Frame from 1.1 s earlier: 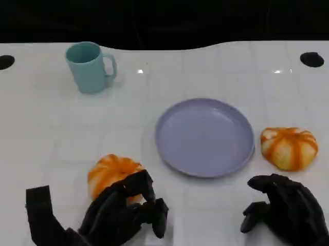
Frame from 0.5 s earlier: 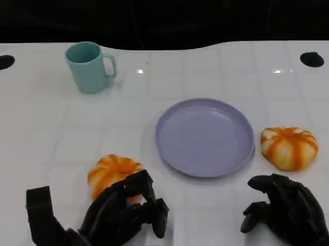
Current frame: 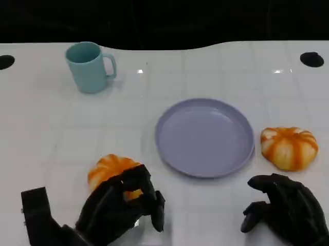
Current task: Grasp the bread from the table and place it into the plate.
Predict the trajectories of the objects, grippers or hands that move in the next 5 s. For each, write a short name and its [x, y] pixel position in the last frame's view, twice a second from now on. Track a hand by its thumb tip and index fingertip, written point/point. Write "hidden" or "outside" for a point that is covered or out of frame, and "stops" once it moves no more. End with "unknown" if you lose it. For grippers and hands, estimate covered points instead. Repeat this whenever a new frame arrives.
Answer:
orange striped bread roll: [118, 181] [118, 181] [118, 181] [118, 181] [118, 181] [120, 176] [114, 175] [119, 161] [144, 134] [168, 127] [178, 131]
left black robot hand: [159, 231]/[153, 200] [153, 224]/[170, 172] [138, 222]/[151, 153] [129, 216]/[142, 152] [125, 211]/[140, 155] [121, 199]/[134, 163] [125, 192]/[129, 163] [135, 176]/[133, 149] [162, 149]/[158, 121] [183, 142]/[182, 109] [188, 147]/[192, 102]

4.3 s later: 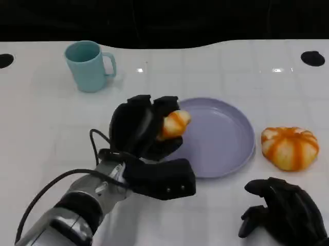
orange striped bread roll: [164, 125] [174, 129] [185, 134] [189, 136] stops
left black robot hand: [181, 140]/[177, 112] [186, 145]/[188, 105] [191, 150]/[199, 98] [201, 146]/[205, 90] [195, 143]/[196, 120] [174, 175]/[175, 159] [160, 216]/[158, 188] [156, 237]/[153, 208] [156, 245]/[154, 219] [160, 245]/[156, 220] [162, 245]/[156, 220]
right black robot hand: [241, 236]/[245, 188] [241, 234]/[245, 188] [241, 232]/[246, 188] [242, 227]/[250, 189] [243, 225]/[253, 190] [244, 226]/[254, 191] [245, 227]/[254, 192] [244, 226]/[254, 191] [243, 226]/[253, 192] [244, 228]/[254, 193] [244, 229]/[254, 195]

